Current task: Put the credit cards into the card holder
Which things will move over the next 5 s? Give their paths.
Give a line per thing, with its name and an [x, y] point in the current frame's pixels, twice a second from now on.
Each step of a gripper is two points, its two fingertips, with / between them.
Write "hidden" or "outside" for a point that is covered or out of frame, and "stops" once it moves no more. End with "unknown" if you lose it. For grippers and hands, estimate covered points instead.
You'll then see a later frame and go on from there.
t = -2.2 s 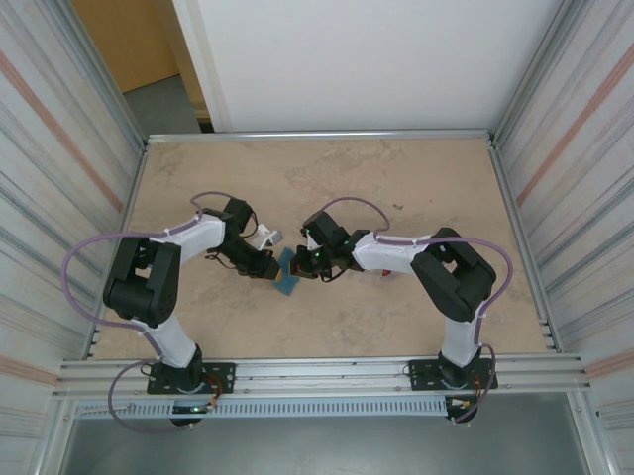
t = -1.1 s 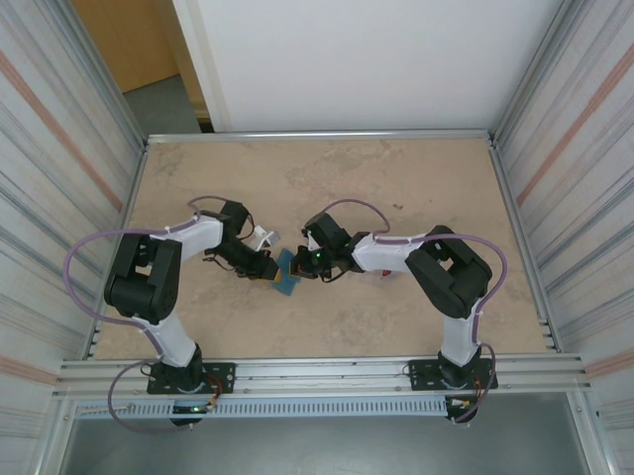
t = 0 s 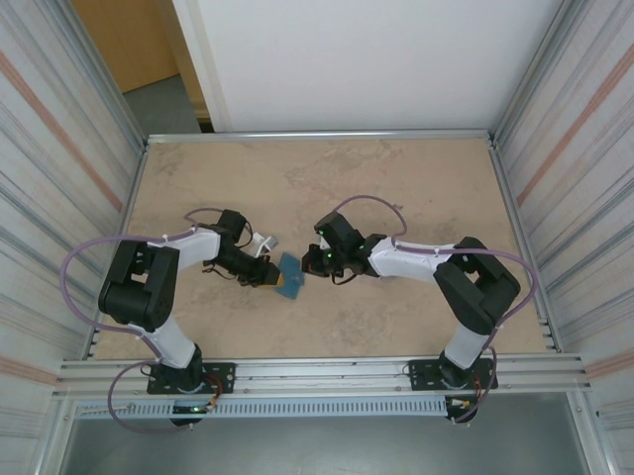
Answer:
robot's right gripper: [303, 267]/[303, 267] [301, 278]/[301, 278] [297, 277]/[297, 277] [296, 278]/[296, 278] [295, 280]/[295, 280] [297, 277]/[297, 277] [295, 277]/[295, 277] [294, 278]/[294, 278] [294, 279]/[294, 279] [298, 272]/[310, 267] [299, 280]/[305, 274]

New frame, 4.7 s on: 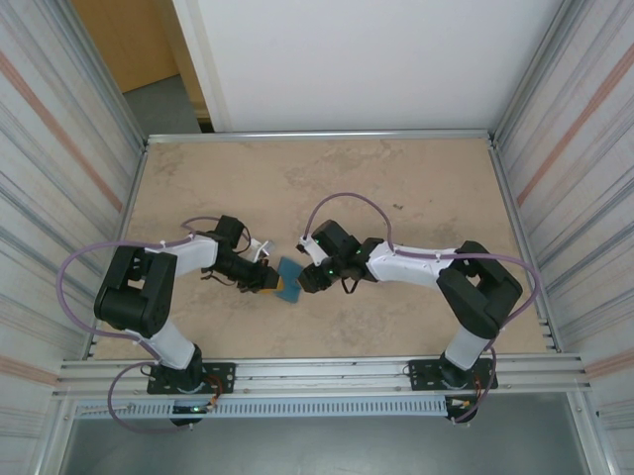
robot's right gripper: [303, 281]/[311, 275] [297, 282]/[301, 277] [297, 279]/[299, 277] [295, 277]/[296, 276] [294, 275]/[296, 273] [294, 280]/[295, 280] [293, 280]/[293, 279] [292, 280]/[292, 279] [293, 278]/[295, 277] [289, 276]/[290, 275] [288, 276]/[289, 276]

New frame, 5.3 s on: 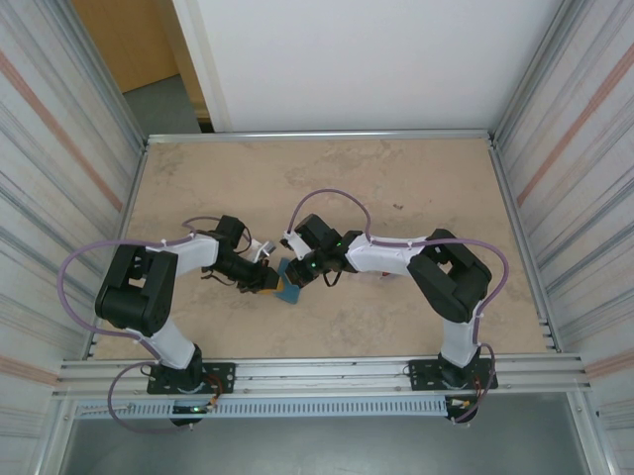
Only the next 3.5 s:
robot's left gripper: [281, 290]/[282, 289] [281, 290]/[282, 289] [277, 291]/[284, 289] [271, 291]/[284, 287] [250, 260]/[272, 261] [216, 233]/[245, 243] [211, 219]/[241, 229] [202, 222]/[234, 227]
robot's right gripper: [289, 277]/[290, 276] [290, 278]/[291, 277] [296, 270]/[297, 270] [306, 270]/[309, 269] [360, 230]/[385, 226] [421, 224]/[455, 232] [427, 222]/[460, 228] [427, 214]/[459, 220]

